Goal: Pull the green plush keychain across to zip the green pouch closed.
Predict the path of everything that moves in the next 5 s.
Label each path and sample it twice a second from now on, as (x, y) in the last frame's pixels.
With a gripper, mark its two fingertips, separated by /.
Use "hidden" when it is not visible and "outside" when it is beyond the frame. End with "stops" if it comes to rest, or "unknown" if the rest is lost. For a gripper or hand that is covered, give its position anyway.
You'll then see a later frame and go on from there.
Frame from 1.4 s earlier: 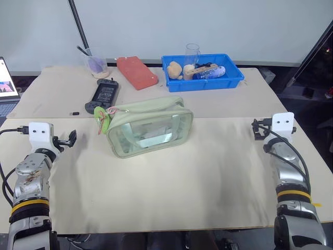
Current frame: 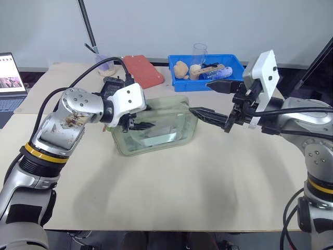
green plush keychain: (107, 119) hidden (110, 106) (111, 107) hidden (110, 108) (109, 109) (107, 110) (108, 116) (105, 97) (129, 106)
left gripper: (155, 125)/(152, 108) (144, 121)/(141, 116) (145, 124)/(143, 119) (151, 131)/(151, 121) (161, 143)/(163, 113) (150, 127)/(146, 96) (114, 119)/(99, 105) (108, 113)/(92, 104) (108, 117)/(106, 114) (104, 97)/(102, 93) (130, 105)/(130, 98)
right gripper: (189, 109)/(206, 85) (194, 117)/(208, 92) (191, 125)/(203, 99) (187, 127)/(197, 103) (187, 130)/(193, 113) (188, 129)/(192, 123) (188, 129)/(192, 124) (188, 129)/(191, 124) (189, 129)/(192, 124) stops

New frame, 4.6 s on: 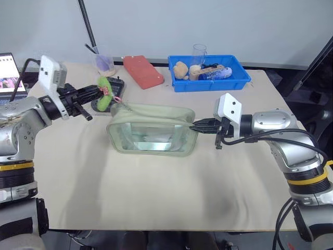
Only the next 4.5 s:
green plush keychain: (105, 94) (135, 109) (136, 107) (136, 107) (138, 105) (139, 104) (139, 104) (164, 89) (219, 124) (203, 137)
left gripper: (104, 93)/(101, 89) (137, 108)/(137, 101) (124, 107)/(109, 83) (124, 123)/(111, 111) (123, 124)/(122, 123) (125, 124)/(124, 122) (125, 124)/(123, 122) (125, 123)/(124, 122) (124, 123)/(122, 122) (127, 125)/(118, 116)
right gripper: (189, 128)/(193, 123) (187, 126)/(191, 122) (187, 126)/(191, 121) (187, 126)/(191, 121) (166, 122)/(171, 109) (131, 116)/(138, 88) (131, 112)/(133, 104) (163, 86)/(167, 82) (221, 120)/(223, 117) (202, 134)/(206, 130)

